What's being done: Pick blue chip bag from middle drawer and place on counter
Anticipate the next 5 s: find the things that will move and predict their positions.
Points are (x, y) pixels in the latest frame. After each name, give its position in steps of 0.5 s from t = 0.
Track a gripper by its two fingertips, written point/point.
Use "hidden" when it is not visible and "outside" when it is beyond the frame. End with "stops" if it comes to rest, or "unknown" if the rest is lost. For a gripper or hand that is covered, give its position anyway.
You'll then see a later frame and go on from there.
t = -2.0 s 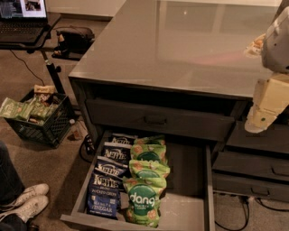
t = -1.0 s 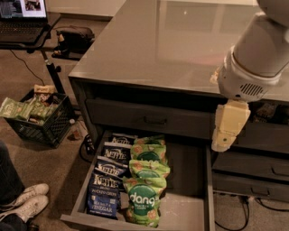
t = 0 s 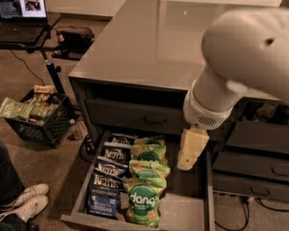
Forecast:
robot gripper: (184, 168)/(188, 107) (172, 174)/(177, 116) (160, 180)/(167, 125) (147, 185)/(155, 133) (130, 188)/(140, 138) (126, 192)/(136, 142) (111, 199)/(121, 153) (110, 200)/(120, 155) (107, 203)/(117, 159) (104, 203)/(116, 160) (101, 202)/(114, 161)

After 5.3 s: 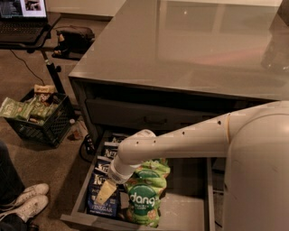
blue Kettle chip bag: (104, 193) (104, 193) (104, 193) (104, 193) (103, 194) (103, 194) (103, 195) (104, 194) (104, 192) (104, 188) (104, 183)
robot gripper: (99, 202)/(113, 162) (99, 201)/(113, 161) (99, 200)/(113, 161) (100, 200)/(111, 166) (105, 195)/(108, 177) (107, 193)/(108, 183) (107, 193)/(108, 186) (107, 194)/(108, 188) (107, 194)/(107, 188) (107, 189)/(107, 184) (107, 185)/(107, 180)

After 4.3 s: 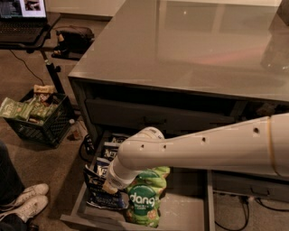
blue Kettle chip bag: (104, 189) (104, 184) (107, 173) (110, 158) (114, 143) (120, 130) (126, 117) (134, 103) (136, 98) (151, 73) (166, 49)
robot gripper: (107, 191)/(107, 185) (107, 186)/(107, 181) (110, 174)/(110, 169) (113, 159)/(114, 154) (117, 143)/(118, 139) (123, 130)/(124, 125) (129, 117)/(130, 112) (138, 100)/(138, 95) (140, 95)/(140, 90) (156, 69)/(156, 64) (172, 44)/(172, 39)

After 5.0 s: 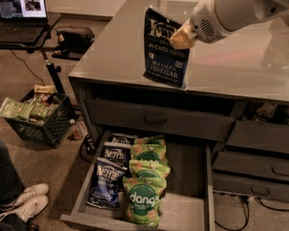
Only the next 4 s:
blue Kettle chip bag: (166, 49) (165, 43) (166, 33) (165, 30) (163, 33) (160, 39) (157, 43) stops
robot gripper: (172, 44)/(172, 39) (171, 38)/(171, 33) (172, 27)/(172, 22) (171, 24)/(171, 19) (168, 27)/(168, 22) (165, 32)/(164, 28) (163, 37)/(163, 32) stops

